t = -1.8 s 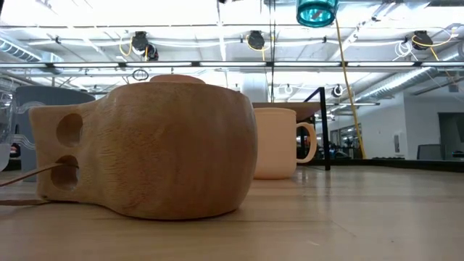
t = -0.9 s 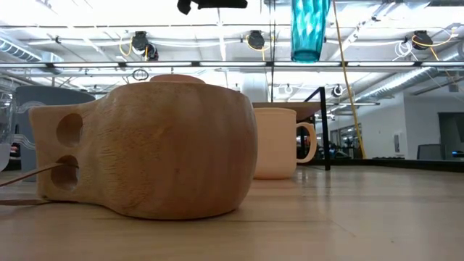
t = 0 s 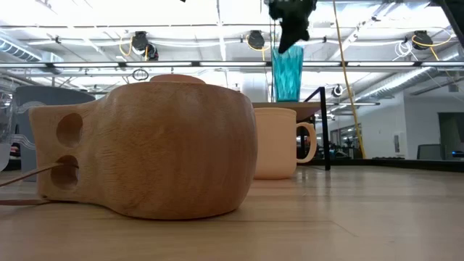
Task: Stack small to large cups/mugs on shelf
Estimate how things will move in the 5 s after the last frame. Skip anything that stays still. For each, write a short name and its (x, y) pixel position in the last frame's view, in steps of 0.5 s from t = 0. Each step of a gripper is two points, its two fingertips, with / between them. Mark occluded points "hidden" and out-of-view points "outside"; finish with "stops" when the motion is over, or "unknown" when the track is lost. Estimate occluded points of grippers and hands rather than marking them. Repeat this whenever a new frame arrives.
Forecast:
teal faceted tumbler: (288, 75) (287, 77) (287, 79) (284, 82) stops
robot's right gripper: (281, 58)/(281, 58) (282, 62)/(282, 63) (280, 62)/(281, 62) (278, 66)/(278, 66) (276, 65)/(278, 67) (275, 54)/(278, 58) outside/(288, 3) outside outside outside (341, 25)/(325, 39)

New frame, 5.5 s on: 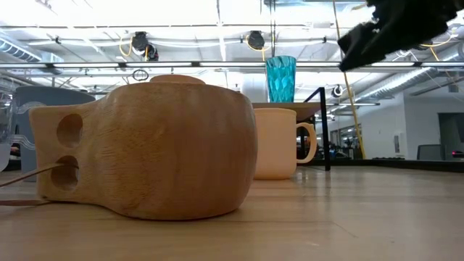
robot's left gripper: outside outside outside outside outside outside (59, 4)/outside (62, 9)/outside (79, 21)/outside (86, 23)/(90, 3) (90, 38)/(96, 25)
robot's right gripper: (360, 68)/(341, 77) (360, 85)/(341, 93) (372, 76)/(348, 85) (370, 76)/(347, 84) (371, 83)/(349, 90) (372, 86)/(350, 92) (372, 85)/(350, 92) (373, 86)/(350, 92) (374, 87)/(351, 93) (375, 90)/(352, 96) (375, 91)/(352, 97)

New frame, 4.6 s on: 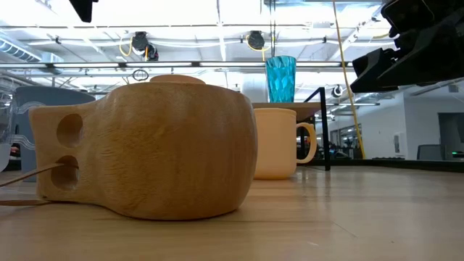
grey plastic cup: (55, 134) (55, 134) (55, 134) (55, 134) (55, 134) (60, 134) (81, 109) (112, 69) (142, 29) hidden hidden
robot's left gripper: (87, 23)/(92, 3) (89, 44)/(94, 32) (76, 71)/(85, 63) (62, 102)/(73, 103) (70, 106)/(77, 106) (71, 117)/(73, 117) (71, 111)/(71, 111) (96, 12)/(96, 11) outside outside outside

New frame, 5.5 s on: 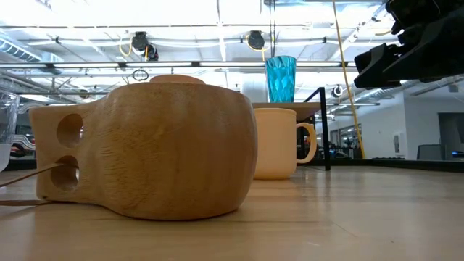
grey plastic cup: hidden hidden (253, 1) (241, 29) (229, 57) (235, 48) (242, 27) (245, 22) (244, 23) (249, 19) (259, 13)
robot's left gripper: outside outside outside (226, 1)/(226, 1) (227, 49)/(227, 49) (223, 47)/(223, 47) (228, 22)/(228, 22) (231, 16)/(231, 16) (232, 14)/(232, 14) (234, 14)/(234, 14) outside
robot's right gripper: (380, 84)/(356, 91) (380, 84)/(356, 91) (380, 85)/(355, 91) (377, 82)/(353, 89) (372, 70)/(351, 82) (298, 5)/(302, 12) (255, 28)/(269, 32) (247, 42)/(260, 45) (244, 40)/(257, 46) (245, 39)/(256, 45) (257, 28)/(267, 34)

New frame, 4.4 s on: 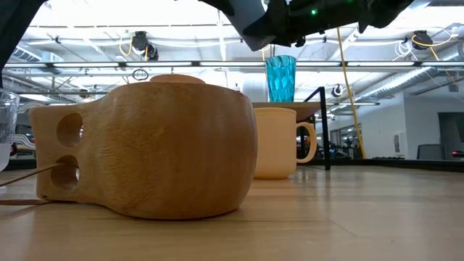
grey plastic cup: (248, 20) (254, 16) (278, 4) (290, 1) hidden (258, 0) (251, 1) (250, 1) (244, 2) (231, 5) (230, 27)
robot's left gripper: (234, 13)/(234, 13) (232, 9)/(226, 9) outside outside outside outside outside outside outside (234, 5)/outside (232, 32)/(245, 21)
robot's right gripper: (245, 39)/(256, 45) (252, 32)/(262, 37) (280, 11)/(284, 22) outside outside outside outside/(241, 2) outside/(241, 3) (247, 5)/(253, 22) (291, 8)/(291, 24) (305, 15)/(306, 28)

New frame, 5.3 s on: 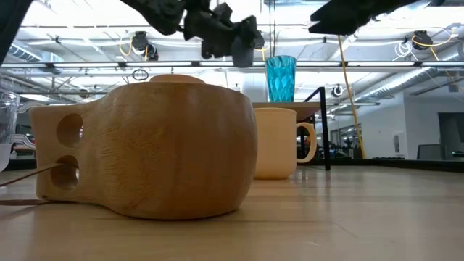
grey plastic cup: (242, 50) (241, 75) (240, 86) (237, 93) (236, 96) (236, 96) (236, 96) (237, 95) stops
robot's left gripper: (240, 52)/(256, 46) (237, 74)/(255, 71) (237, 85)/(255, 83) (232, 90)/(251, 88) (231, 96)/(250, 94) (230, 96)/(249, 94) (231, 96)/(252, 94) (231, 95)/(255, 93) (228, 88)/(253, 88) (226, 76)/(251, 77) (226, 84)/(251, 83)
robot's right gripper: (309, 23)/(309, 35) (320, 19)/(319, 31) (321, 18)/(320, 30) (321, 18)/(320, 31) (321, 17)/(320, 30) stops

